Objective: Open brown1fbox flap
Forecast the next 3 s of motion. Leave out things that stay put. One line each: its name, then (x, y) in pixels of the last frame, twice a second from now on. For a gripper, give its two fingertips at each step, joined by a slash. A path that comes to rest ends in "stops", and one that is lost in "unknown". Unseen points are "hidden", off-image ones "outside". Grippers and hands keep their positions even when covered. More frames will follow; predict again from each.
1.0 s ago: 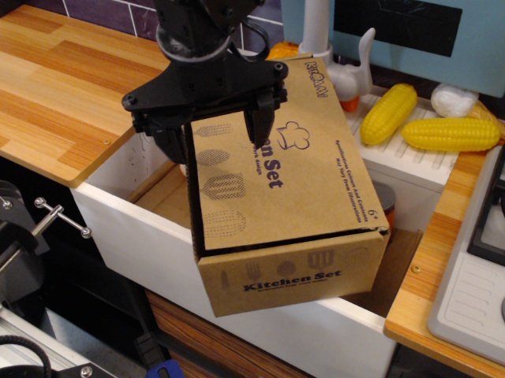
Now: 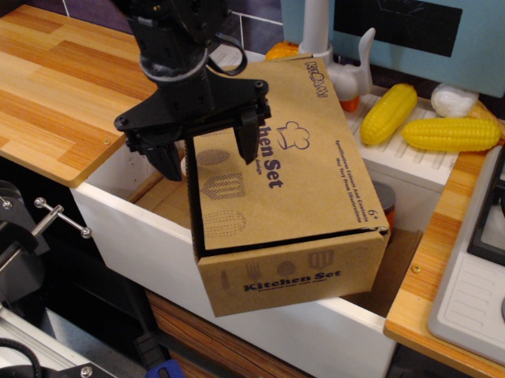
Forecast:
brown cardboard box: (284, 185) (284, 185) (284, 185) (293, 185) (303, 187) stops
brown cardboard box flap: (281, 154) (282, 154) (282, 154) (296, 144) (330, 134) (361, 130) (393, 132)
black robot gripper: (178, 181)/(249, 164) (188, 184)/(255, 165) (196, 183)/(263, 160) (212, 159)/(280, 132) (249, 117)/(329, 92) (308, 106)/(390, 85) (371, 104)/(454, 76)

